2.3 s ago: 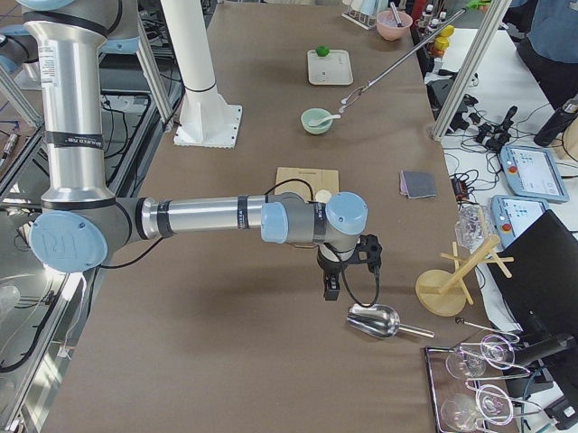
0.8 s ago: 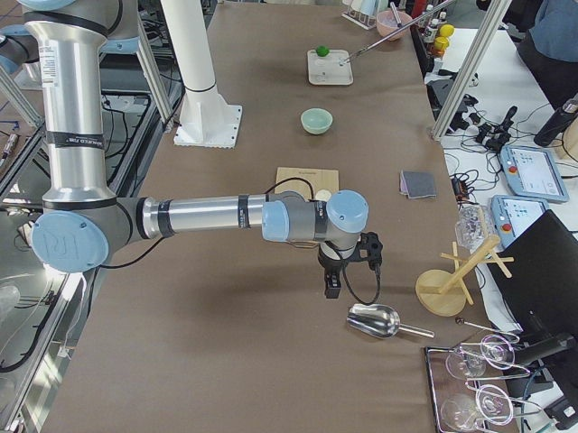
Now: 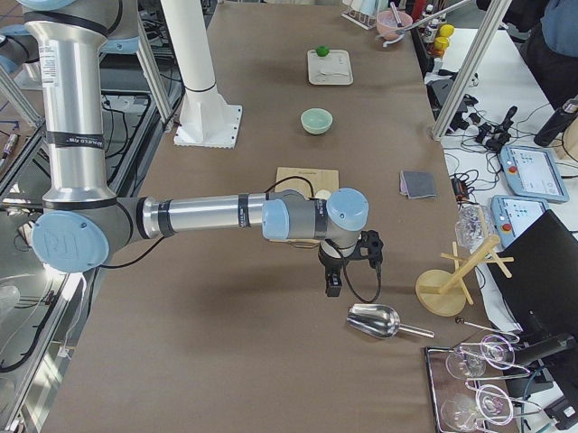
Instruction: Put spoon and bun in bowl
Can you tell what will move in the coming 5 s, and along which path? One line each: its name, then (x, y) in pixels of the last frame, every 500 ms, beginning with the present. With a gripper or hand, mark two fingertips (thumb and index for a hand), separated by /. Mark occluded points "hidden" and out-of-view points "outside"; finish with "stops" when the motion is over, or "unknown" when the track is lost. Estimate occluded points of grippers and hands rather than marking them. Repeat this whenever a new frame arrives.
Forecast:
white bun: (323, 197) (323, 197) (323, 197) (323, 197) hidden hidden hidden (323, 197) (323, 197) (324, 189) (326, 179)
reacher tool with green handle: (429, 18) (454, 47) (479, 75) (504, 104) stops
human hand: outside outside outside (517, 69)/(506, 76) (552, 66)/(553, 72) outside outside outside outside outside outside
robot's left gripper: outside outside outside outside outside outside outside outside/(331, 5) stops
robot's right gripper: (327, 261)/(329, 291) (327, 260)/(330, 290) (327, 261)/(330, 291) (328, 261)/(330, 291) (333, 255)/(337, 285) (339, 243)/(345, 271) (337, 205)/(340, 229) (326, 183)/(327, 204) (317, 184)/(319, 203) (317, 193)/(318, 201) (321, 185)/(321, 189)

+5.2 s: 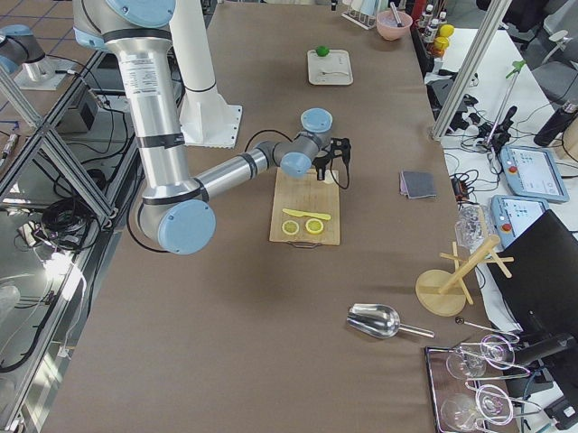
white bun: (326, 176) (314, 137) (308, 113) (312, 115) (313, 124) hidden hidden hidden hidden hidden hidden
robot's left gripper: (335, 4)/(333, 10) (341, 20)/(340, 28) (341, 30)/(339, 38) (342, 39)/(341, 47) (336, 52)/(335, 60) (334, 60)/(332, 68) (334, 66)/(333, 71) (335, 69)/(334, 71) (341, 73)/(341, 75) (334, 93)/(334, 95) (324, 106)/(324, 108)
robot's right gripper: (322, 172)/(322, 175) (307, 124)/(307, 126) (302, 110)/(302, 111) (308, 112)/(308, 113) (313, 105)/(311, 116) (317, 109)/(314, 126) (319, 119)/(316, 137) (320, 122)/(317, 140) (322, 131)/(320, 150) (328, 149)/(327, 169) (329, 157)/(329, 178)

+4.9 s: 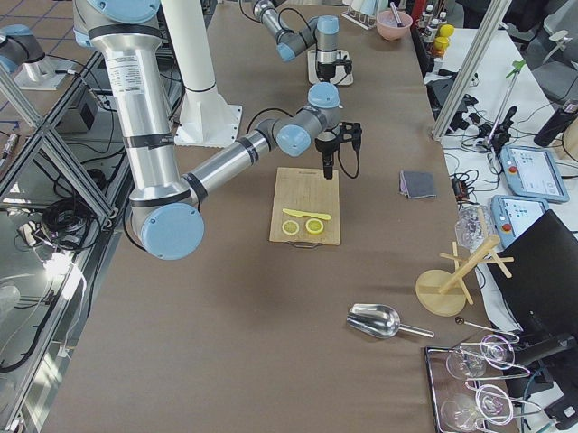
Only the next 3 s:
robot's left gripper: (325, 106)/(325, 107) (325, 104)/(325, 108) (337, 66)/(336, 74) (344, 10)/(338, 20) outside outside outside
robot's right gripper: (330, 156)/(329, 177) (326, 159)/(325, 180) (328, 166)/(328, 189) (330, 197)/(335, 222) (333, 232)/(341, 259) (334, 241)/(342, 269) (333, 242)/(341, 270)

